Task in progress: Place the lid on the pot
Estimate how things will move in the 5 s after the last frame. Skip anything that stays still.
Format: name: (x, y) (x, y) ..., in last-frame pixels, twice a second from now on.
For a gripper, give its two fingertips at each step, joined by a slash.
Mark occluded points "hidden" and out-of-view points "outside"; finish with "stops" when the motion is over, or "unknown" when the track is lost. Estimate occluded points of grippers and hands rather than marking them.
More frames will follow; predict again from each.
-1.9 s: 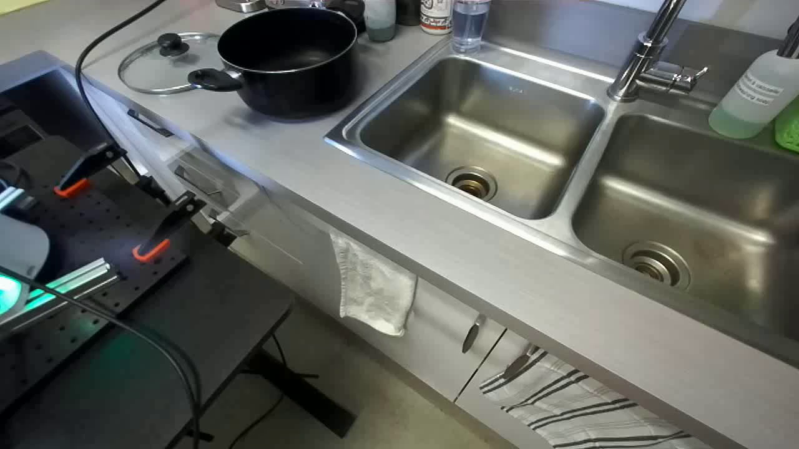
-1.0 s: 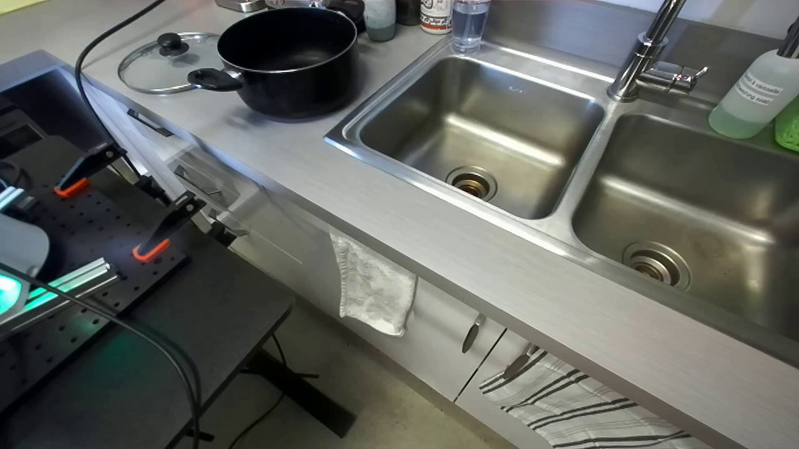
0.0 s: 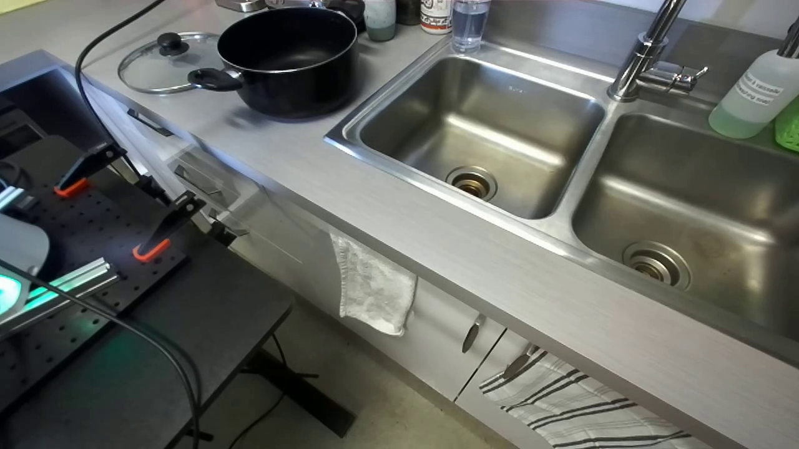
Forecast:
glass lid with black knob: (175, 61) (175, 61) (175, 61) (175, 61) (172, 61) (170, 60) (170, 59) (172, 58) (171, 57) (143, 36) (127, 8)
black robot gripper: outside outside outside (136, 42)/(180, 28) (142, 52)/(181, 39) (145, 50)/(180, 35) (151, 47)/(179, 35) (160, 47)/(179, 39) (162, 47)/(178, 40) (131, 24)/(147, 17) outside

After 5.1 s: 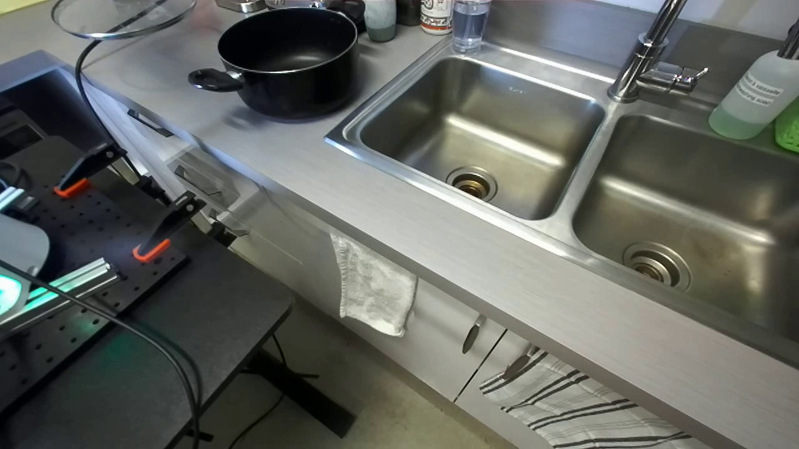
glass lid with black knob: (125, 4) (119, 0) hidden hidden hidden (235, 4) (251, 13) (266, 19) (278, 24) (284, 27) (285, 29)
black robot gripper: outside outside outside outside outside outside (248, 4)/(263, 0) (257, 6)/(272, 0) (269, 9)/(286, 3) (276, 12)/(292, 6) (278, 15)/(294, 9)

